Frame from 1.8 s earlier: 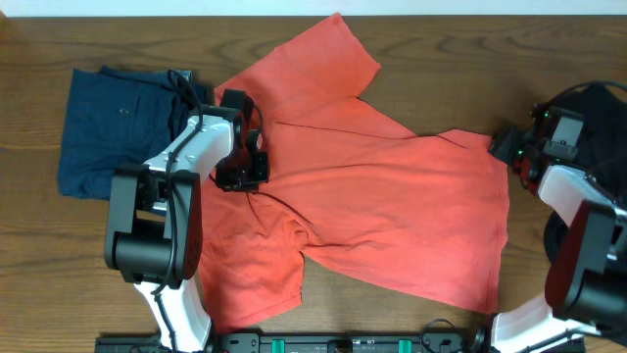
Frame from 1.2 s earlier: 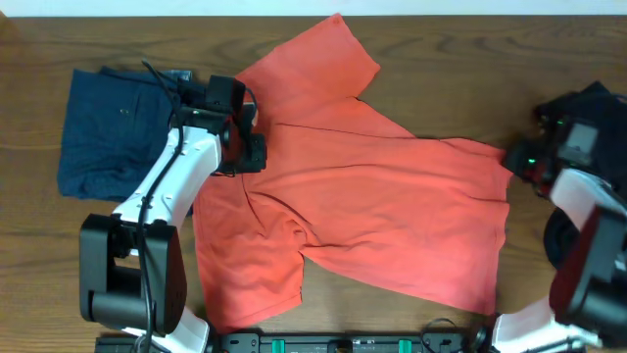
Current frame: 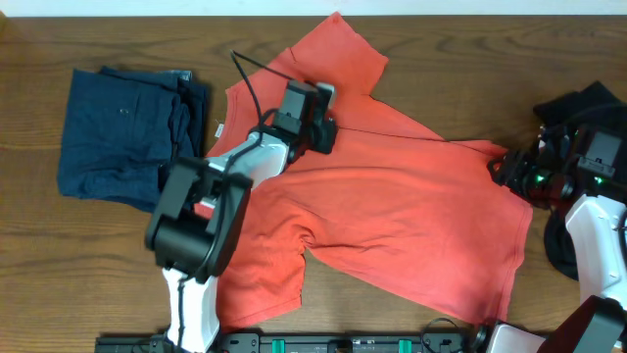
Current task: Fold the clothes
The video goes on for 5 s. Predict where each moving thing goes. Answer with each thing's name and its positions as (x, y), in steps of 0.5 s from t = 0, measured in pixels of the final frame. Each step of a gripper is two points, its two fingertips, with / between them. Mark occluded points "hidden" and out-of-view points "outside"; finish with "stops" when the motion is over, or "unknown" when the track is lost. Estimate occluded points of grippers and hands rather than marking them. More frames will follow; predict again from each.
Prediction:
red t-shirt: (355, 187) (339, 188) (334, 186) stops
robot's left gripper: (328, 124)/(341, 127) (287, 141)/(289, 141) (279, 124)/(296, 126) (318, 114)/(333, 121) (277, 108)/(289, 110) (270, 107)/(281, 108) (270, 107)/(282, 107) (275, 101)/(287, 100) (281, 99)/(296, 99) (229, 92)/(256, 95) (259, 157)/(288, 165)
robot's right gripper: (490, 163)/(512, 177) (493, 159)/(520, 172) (486, 152)/(512, 163) (472, 175)/(498, 187) (465, 167)/(496, 177) (457, 141)/(483, 148) (461, 151)/(461, 151) (484, 175)/(504, 184) (478, 137)/(502, 146) (484, 124)/(510, 133) (458, 159)/(485, 169)

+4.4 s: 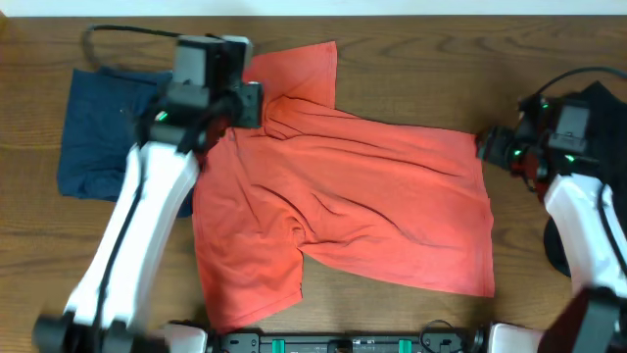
red t-shirt: (330, 187) (330, 187) (329, 188) (327, 190) (328, 189) (330, 188) (330, 188) (329, 188) (329, 188) (331, 187) (343, 179)
robot's left gripper: (239, 90)/(264, 93) (248, 148)/(277, 155) (286, 171)/(313, 182) (288, 169)/(315, 180) (289, 168)/(316, 180) (289, 168)/(316, 180) (289, 167)/(316, 178) (291, 163)/(318, 175) (291, 163)/(318, 175) (291, 163)/(318, 175) (293, 158)/(320, 170)
robot's right gripper: (478, 136)/(505, 146) (457, 155)/(488, 166) (463, 183)/(472, 187) (457, 178)/(494, 190) (464, 152)/(491, 165) (466, 156)/(466, 156) (489, 173)/(503, 181) (504, 159)/(528, 172) (472, 182)/(487, 189) (490, 187)/(490, 187) (522, 84)/(524, 84)

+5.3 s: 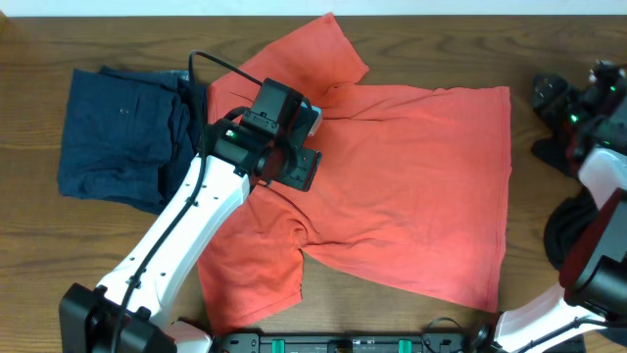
red t-shirt: (351, 175) (351, 175) (351, 175) (354, 174) (359, 174) (359, 174) (369, 174) stops
robot's left gripper: (292, 159)/(320, 171) (285, 155)/(314, 167) (281, 153)/(312, 166) (281, 153)/(312, 166) (278, 154)/(314, 168) (276, 157)/(313, 172) (276, 156)/(314, 170) (236, 185)/(276, 192) (214, 240)/(249, 237) (208, 259)/(238, 251) (219, 257)/(237, 252)
robot's right gripper: (537, 77)/(568, 98) (506, 136)/(533, 165) (490, 182)/(505, 192) (500, 188)/(500, 188) (547, 164)/(553, 169) (498, 217)/(500, 219) (542, 220)/(542, 220) (530, 176)/(539, 184) (501, 183)/(515, 194) (489, 204)/(504, 215) (490, 203)/(505, 215)

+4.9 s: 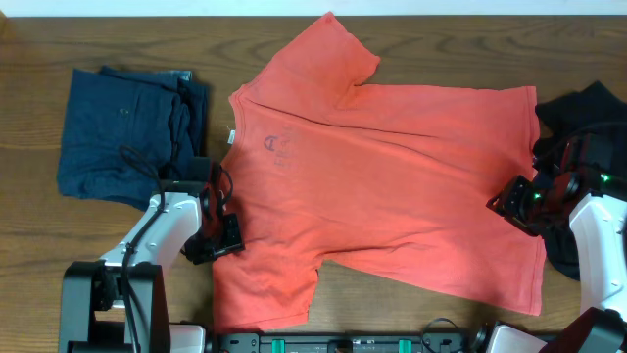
robot's left gripper: (217, 255)/(240, 248) (227, 253)/(232, 252) (215, 226)/(242, 219) (214, 226)/(235, 222) (224, 233)/(225, 233) (224, 222)/(225, 221) (222, 223)/(226, 222) (221, 223)/(227, 222) (221, 215)/(226, 214) (207, 241)/(239, 234) (234, 257)/(237, 256)
robot's right gripper: (490, 203)/(505, 214) (489, 203)/(505, 215) (490, 203)/(506, 216) (489, 209)/(506, 221) (500, 227)/(518, 244) (522, 255)/(537, 277) (514, 283)/(527, 308) (524, 298)/(524, 298) (518, 264)/(518, 264) (517, 254)/(517, 254) (518, 252)/(518, 252)

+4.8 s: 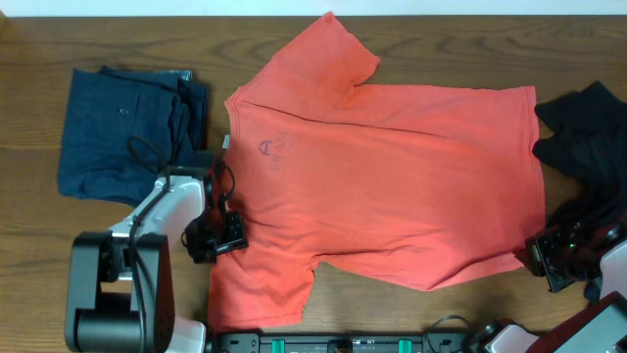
red t-shirt: (366, 171) (369, 168) (371, 167) (372, 167) (372, 167) (374, 168) (379, 164) stops
robot's left gripper: (219, 258)/(245, 250) (247, 262)/(248, 262) (243, 198)/(265, 189) (225, 247)/(249, 241) (241, 257)/(242, 256) (250, 264)/(251, 264) (258, 203)/(259, 202) (276, 189)/(297, 185) (258, 205)/(278, 203) (264, 214)/(282, 215) (303, 213)/(304, 213)

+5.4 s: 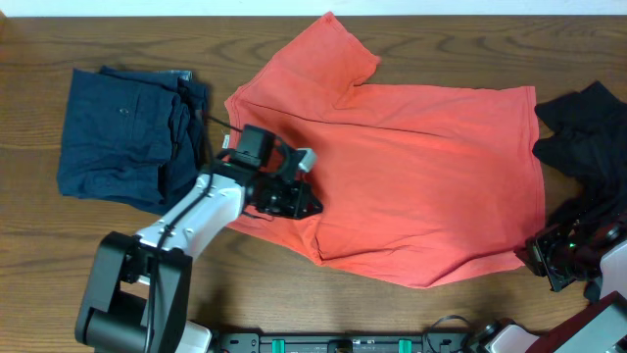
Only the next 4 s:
robot's left gripper: (326, 209)/(327, 209) (343, 219)/(357, 226) (335, 204)/(353, 214) (305, 208)/(315, 211) (328, 205)/(340, 209) (330, 200)/(348, 208) (329, 215)/(345, 222) (347, 220)/(348, 221) (359, 224)/(372, 232)

